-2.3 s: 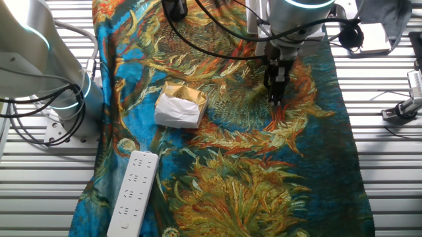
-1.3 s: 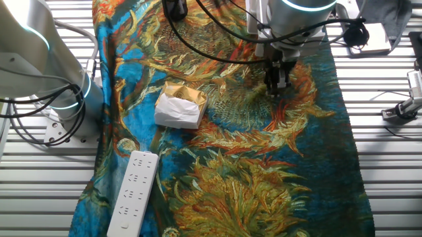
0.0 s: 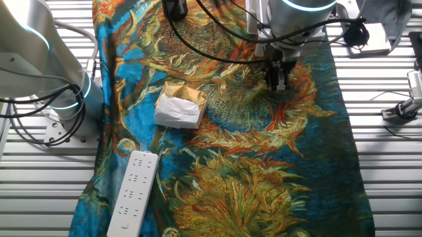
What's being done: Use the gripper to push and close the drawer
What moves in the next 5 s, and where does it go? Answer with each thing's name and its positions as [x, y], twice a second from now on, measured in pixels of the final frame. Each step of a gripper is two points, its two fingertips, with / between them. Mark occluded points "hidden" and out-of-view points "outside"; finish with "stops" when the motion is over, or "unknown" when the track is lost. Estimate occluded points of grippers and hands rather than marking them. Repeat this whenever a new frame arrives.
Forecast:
gripper: [269, 86]/[269, 86] [269, 86]/[269, 86] [269, 85]/[269, 85] [271, 86]/[271, 86] [291, 93]/[291, 93] [316, 105]/[316, 105] stops

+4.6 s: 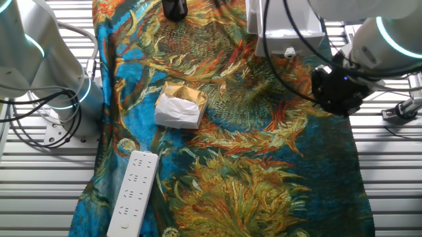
white plastic drawer: [288, 24] [288, 24] [288, 24] [288, 24] [288, 24] [288, 24] [289, 18] [288, 11] [286, 7] stops
gripper: [316, 106]/[316, 106] [317, 106]/[317, 106] [320, 102]/[320, 102] [335, 81]/[335, 81] [330, 56]/[335, 66] [324, 47]/[328, 60] [320, 36]/[323, 50] [315, 26]/[317, 39] [313, 20]/[314, 33] [311, 21]/[313, 34] [310, 26]/[313, 33]

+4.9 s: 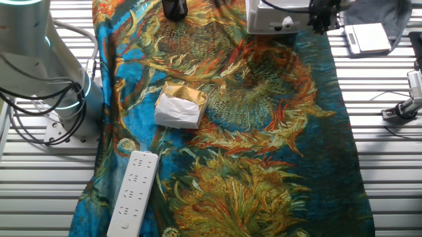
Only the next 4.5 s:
gripper: [310, 26]/[312, 33] [311, 30]/[311, 30] [309, 27]/[313, 33] [310, 26]/[313, 32] [312, 22]/[314, 28] [312, 14]/[314, 20] [312, 7]/[314, 14] [312, 3]/[313, 10] stops

